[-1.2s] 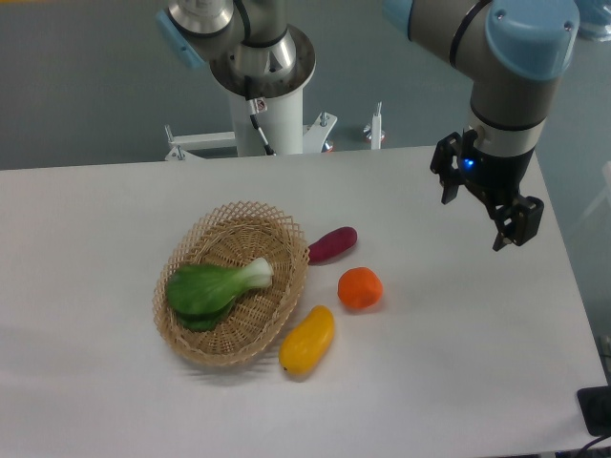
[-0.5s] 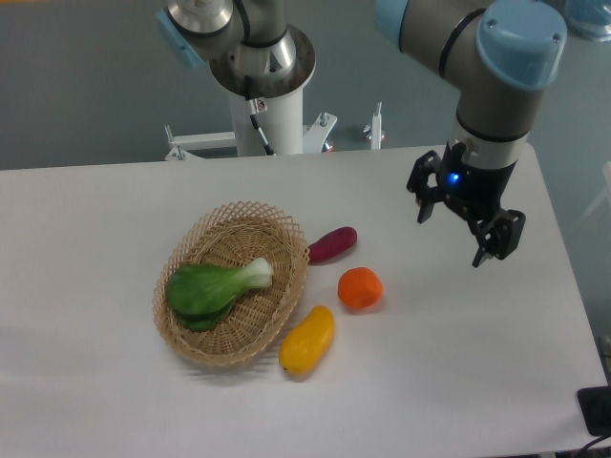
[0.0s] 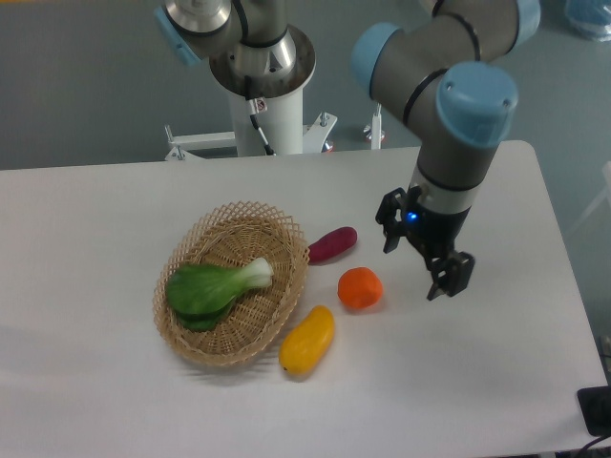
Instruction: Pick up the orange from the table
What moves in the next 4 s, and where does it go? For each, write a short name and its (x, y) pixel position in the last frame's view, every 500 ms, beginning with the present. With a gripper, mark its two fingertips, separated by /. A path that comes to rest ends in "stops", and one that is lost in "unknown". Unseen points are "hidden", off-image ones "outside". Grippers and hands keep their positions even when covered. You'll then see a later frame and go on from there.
orange: (360, 288) (360, 288) (360, 288) (360, 288) (366, 289) (372, 290) (396, 274) (433, 244) (470, 214)
gripper: (432, 297)/(389, 256) (398, 295)/(380, 247) (377, 301)/(363, 256) (368, 305)/(355, 260) (363, 302)/(355, 273) (368, 298)/(361, 275) (398, 301)/(385, 278) (450, 265)/(430, 240) (482, 224)/(462, 200)

